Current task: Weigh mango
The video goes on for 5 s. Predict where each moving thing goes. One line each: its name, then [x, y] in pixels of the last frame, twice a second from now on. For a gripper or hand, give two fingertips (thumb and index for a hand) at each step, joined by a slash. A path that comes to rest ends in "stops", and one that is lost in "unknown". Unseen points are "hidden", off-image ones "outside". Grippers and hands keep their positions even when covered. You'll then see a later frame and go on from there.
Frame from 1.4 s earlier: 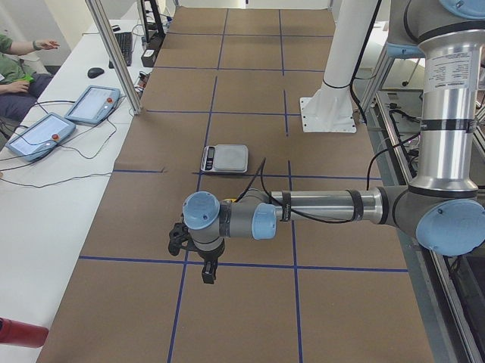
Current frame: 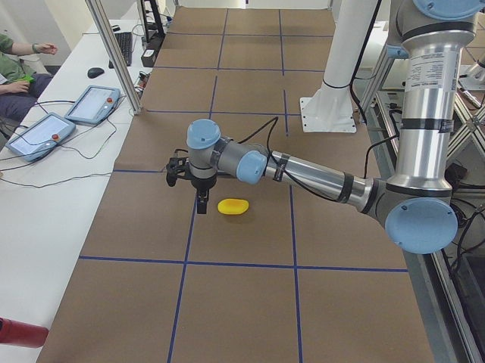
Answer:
yellow mango: [233, 206] [233, 206] [233, 206] [233, 206] [233, 206] [233, 205] [229, 190] [222, 165] [221, 154] [224, 153] [227, 152]
black robot gripper: [202, 213]/[203, 207] [211, 211]/[212, 205] [219, 210]/[220, 203] [224, 214]/[225, 205] [230, 218]/[230, 206] [231, 215]/[231, 205] [227, 199]/[228, 190] [220, 173]/[221, 164] [217, 161]/[218, 153] stops
human hand on the right: [53, 46]/[58, 49] [24, 41]/[27, 44] [4, 37]/[6, 40] [5, 37]/[8, 36] [7, 37]/[11, 32] [39, 39]/[41, 29] outside outside outside outside outside

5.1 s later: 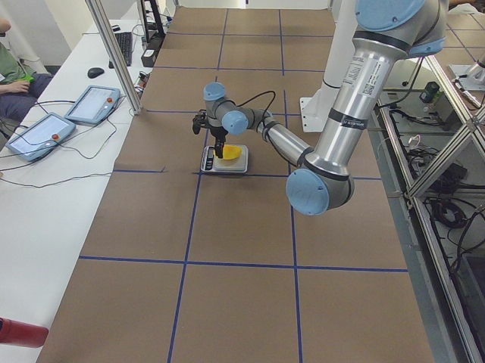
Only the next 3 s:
black robot gripper: [219, 158]/[220, 150] [199, 166]/[200, 159] [185, 187]/[187, 182] [184, 244]/[187, 238] [187, 271]/[190, 264] [193, 274]/[196, 268] [198, 278]/[201, 271]

